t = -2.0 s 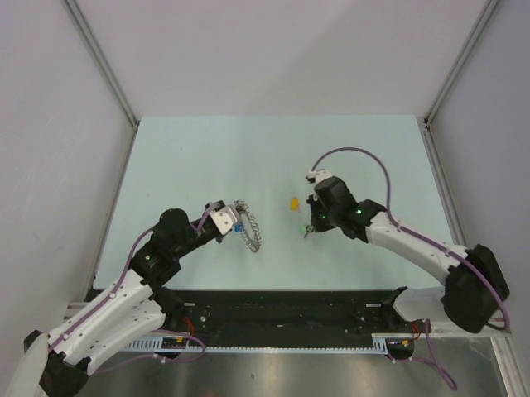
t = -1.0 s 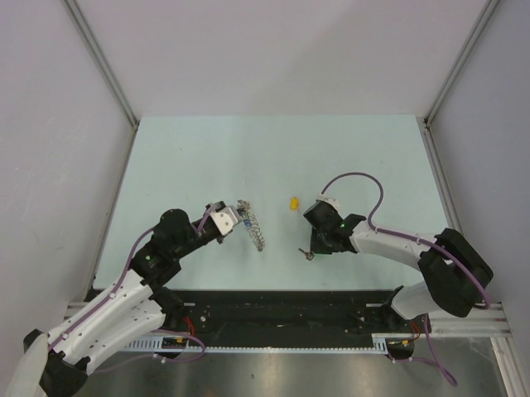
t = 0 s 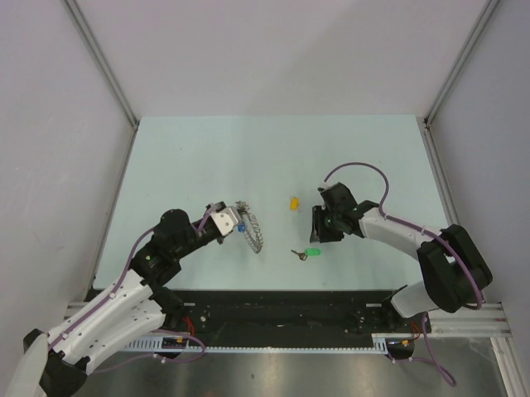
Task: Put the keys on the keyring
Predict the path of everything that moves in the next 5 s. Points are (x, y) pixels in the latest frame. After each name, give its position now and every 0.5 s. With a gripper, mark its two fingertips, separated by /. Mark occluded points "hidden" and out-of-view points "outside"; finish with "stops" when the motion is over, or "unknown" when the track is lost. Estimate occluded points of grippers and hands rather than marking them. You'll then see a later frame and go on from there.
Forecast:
large metal keyring disc with small rings and blue tag: (250, 227) (249, 227) (242, 227) (232, 227) (229, 226) (231, 224) (229, 227) (232, 226) (247, 221) (272, 227) (267, 230)
key with green tag: (307, 253) (305, 256) (302, 259) (298, 260) (296, 261) (296, 261) (296, 262) (294, 252) (294, 221) (300, 208) (293, 216)
robot's left gripper: (245, 210)/(245, 210) (245, 210)/(245, 210) (245, 210)/(245, 210) (230, 209)/(230, 209) (220, 212)/(220, 212) (219, 211)/(219, 211) (220, 211)/(220, 211) (223, 213)/(223, 213) (239, 206)/(239, 206) (266, 208)/(266, 208) (266, 220)/(266, 220)
robot's right gripper: (311, 240)/(320, 240) (308, 248)/(312, 248) (301, 263)/(306, 263) (300, 249)/(306, 244) (299, 255)/(302, 249) (297, 261)/(298, 256) (299, 261)/(299, 261) (292, 244)/(292, 244) (292, 215)/(292, 215) (300, 202)/(300, 202) (286, 218)/(286, 218)

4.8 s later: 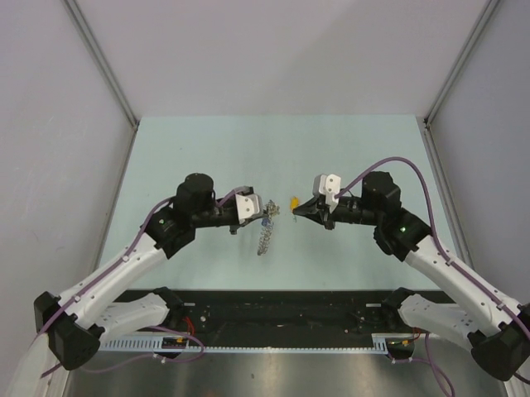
large metal keyring disc with small rings and blue tag: (267, 228) (269, 234) (271, 239) (269, 239) (270, 239) (269, 240) (269, 240) (270, 239) (273, 241) stops
key with green tag: (296, 215) (288, 218) (281, 222) (279, 223) (278, 223) stops
robot's left gripper: (268, 214)/(268, 214) (266, 222)/(266, 222) (267, 221)/(267, 221) (267, 221)/(267, 221) (267, 222)/(267, 222) (268, 222)/(268, 222) (268, 223)/(268, 223) (268, 223)/(268, 223) (271, 227)/(271, 227) stops
robot's right gripper: (293, 211)/(293, 211) (280, 219)/(280, 219) (277, 218)/(277, 218) (277, 219)/(277, 219) stops

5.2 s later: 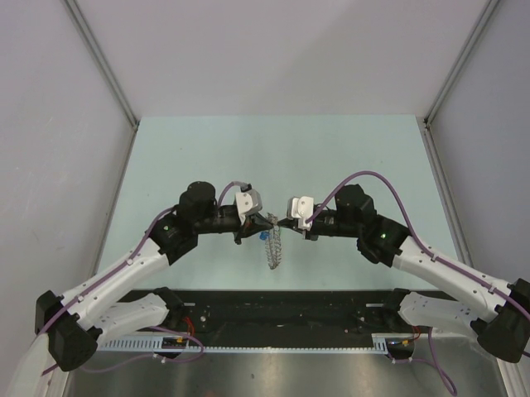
large metal keyring disc with small rings and blue tag: (274, 241) (273, 241) (277, 242) (277, 238) (276, 253) (274, 256) (278, 257) (280, 263) (282, 258) stops
key with green tag: (278, 227) (278, 227) (277, 226) (278, 224) (286, 235) (288, 241) (287, 242) (284, 244) (285, 241) stops
robot's left gripper: (273, 226)/(273, 226) (272, 224)/(272, 224) (272, 222)/(272, 222) (273, 217)/(273, 218) (266, 215)/(271, 226) (272, 220)/(274, 229) (276, 227)/(277, 235) (276, 225)/(277, 241) (276, 229)/(277, 241) (279, 235)/(280, 241) (281, 239)/(281, 240)
robot's right gripper: (278, 223)/(278, 223) (278, 222)/(278, 222) (278, 222)/(278, 222) (278, 219)/(278, 219) (278, 228)/(278, 228) (279, 234)/(279, 234) stops

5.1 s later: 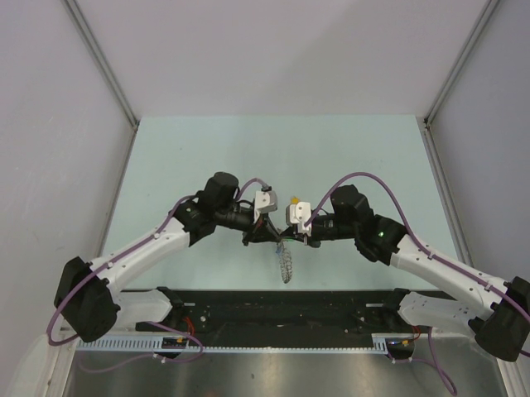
robot's left gripper: (281, 240)/(281, 240) (274, 234)/(274, 234) (274, 231)/(274, 232) (274, 230)/(276, 241) (278, 234)/(279, 240) (281, 237)/(281, 241) (281, 240)/(281, 242) (281, 238)/(281, 244) (281, 242)/(281, 243) (275, 236)/(275, 236) (274, 230)/(274, 230)

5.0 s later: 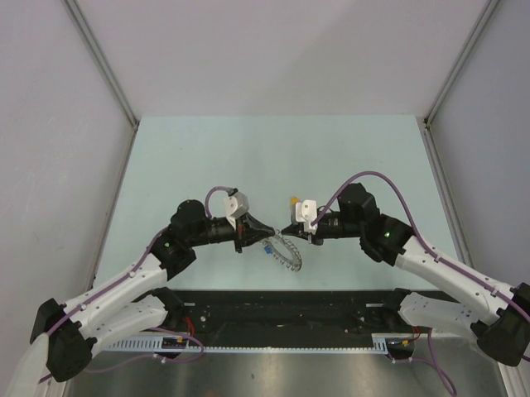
large metal keyring disc with small rings and blue tag: (283, 251) (281, 252) (285, 261) (286, 263) (286, 262) (284, 261) (284, 254) (280, 248) (279, 259) (278, 256) (278, 246)
key with green tag: hidden hidden hidden (284, 246) (285, 247) (285, 246) hidden hidden (284, 243) (281, 245) (282, 236)
robot's left gripper: (274, 230)/(274, 230) (273, 229)/(273, 229) (270, 227)/(274, 241) (277, 237)/(278, 245) (278, 243)/(278, 246) (277, 240)/(277, 240) (273, 231)/(273, 231) (272, 227)/(272, 227) (267, 224)/(270, 232) (270, 220)/(275, 240) (263, 213)/(271, 240)

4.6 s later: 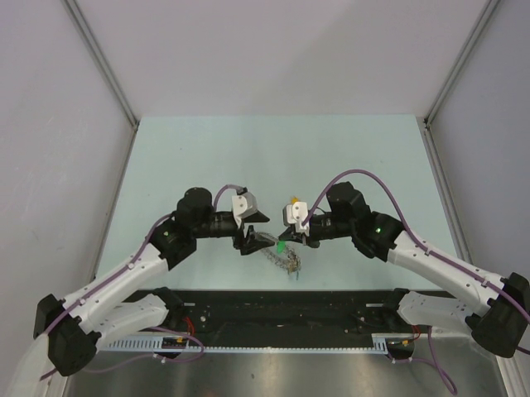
large metal keyring disc with small rings and blue tag: (278, 254) (278, 244) (278, 234) (269, 229) (238, 207) (244, 224) (254, 245) (256, 244) stops
key with green tag: (281, 246) (282, 233) (284, 220) (275, 213) (244, 194) (258, 216) (280, 248) (280, 242) (275, 240) stops
robot's left gripper: (269, 220)/(274, 242) (259, 210)/(270, 237) (215, 193)/(242, 212) (176, 195)/(207, 200) (160, 196)/(191, 196) (163, 196)/(193, 197) (167, 196)/(197, 199) (175, 196)/(204, 201) (179, 197)/(208, 202) stops
robot's right gripper: (279, 238)/(279, 238) (279, 236)/(279, 236) (282, 216)/(282, 216) (265, 205)/(265, 205) (238, 187)/(238, 187) (249, 217)/(249, 217) (281, 245)/(281, 245) (284, 232)/(289, 226) (283, 251)/(292, 249) (278, 251)/(283, 250) (283, 245)/(288, 245)

